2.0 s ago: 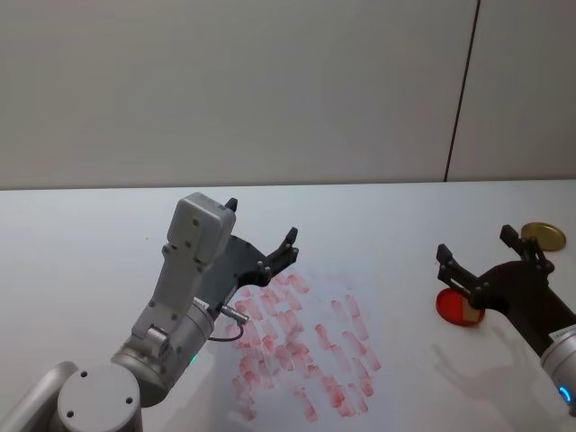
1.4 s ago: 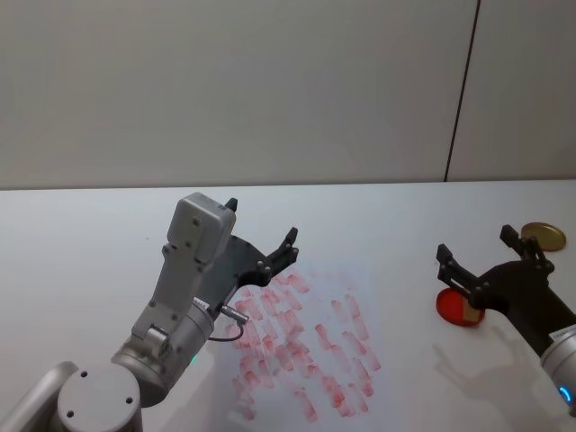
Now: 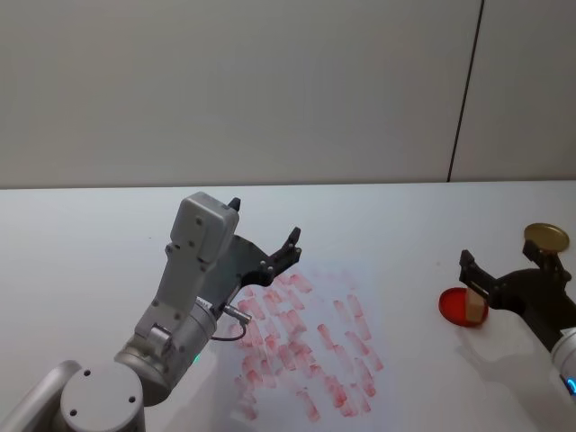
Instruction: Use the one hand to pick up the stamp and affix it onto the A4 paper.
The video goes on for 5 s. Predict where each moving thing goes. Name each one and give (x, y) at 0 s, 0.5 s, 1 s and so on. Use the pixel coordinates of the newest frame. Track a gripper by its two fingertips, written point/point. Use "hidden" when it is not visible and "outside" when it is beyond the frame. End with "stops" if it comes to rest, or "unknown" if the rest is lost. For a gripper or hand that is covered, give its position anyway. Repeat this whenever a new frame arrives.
wooden block stamp: (472, 305) (472, 305) (472, 305) (472, 305) (472, 305) (472, 305) (467, 303) (470, 303) (466, 280) (428, 254) (378, 245)
robot's right gripper: (462, 258)/(520, 247) (454, 264)/(513, 259) (444, 269)/(503, 268) (436, 273)/(496, 273) (435, 280)/(494, 281) (442, 288)/(484, 289) (456, 292)/(472, 292) (460, 294)/(474, 294) (455, 268)/(469, 268) (414, 243)/(427, 242) (365, 235)/(377, 233)

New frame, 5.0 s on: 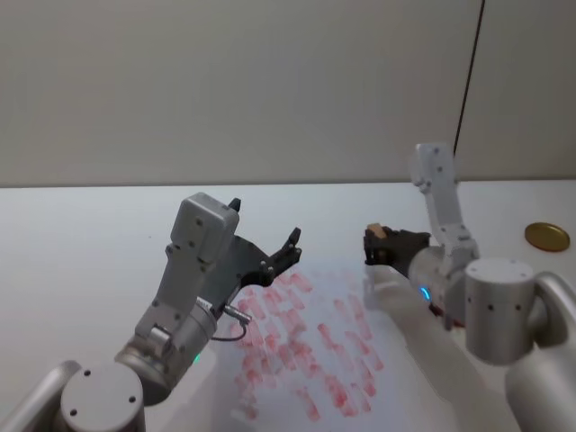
wooden block stamp: (378, 245) (353, 250) (345, 262) (345, 265) (345, 265) (346, 266) (368, 223) (400, 203) (430, 240) (443, 266) (449, 277)
robot's right gripper: (365, 235)/(377, 233) (342, 243)/(353, 240) (335, 254)/(345, 251) (337, 265)/(347, 262) (335, 271)/(345, 268) (333, 260)/(343, 257) (343, 206)/(355, 202) (388, 194)/(400, 191) (422, 236)/(434, 234) (434, 263)/(446, 261) (440, 274)/(453, 273)

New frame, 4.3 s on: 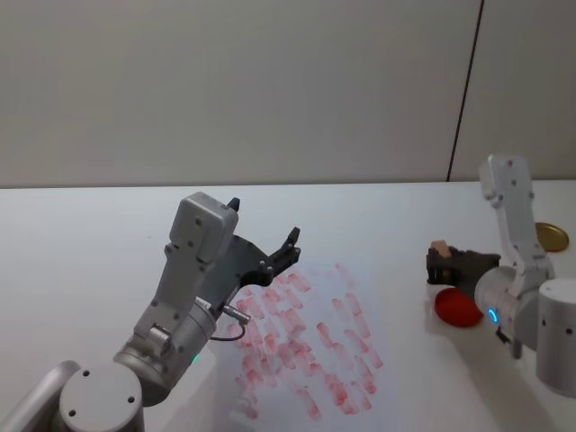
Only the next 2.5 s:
wooden block stamp: (441, 262) (447, 273) (453, 284) (459, 294) stops
robot's right gripper: (431, 256)/(443, 254) (438, 271)/(450, 269) (443, 279)/(455, 277) (447, 285)/(461, 284) (434, 284)/(472, 279) (423, 253)/(478, 242)

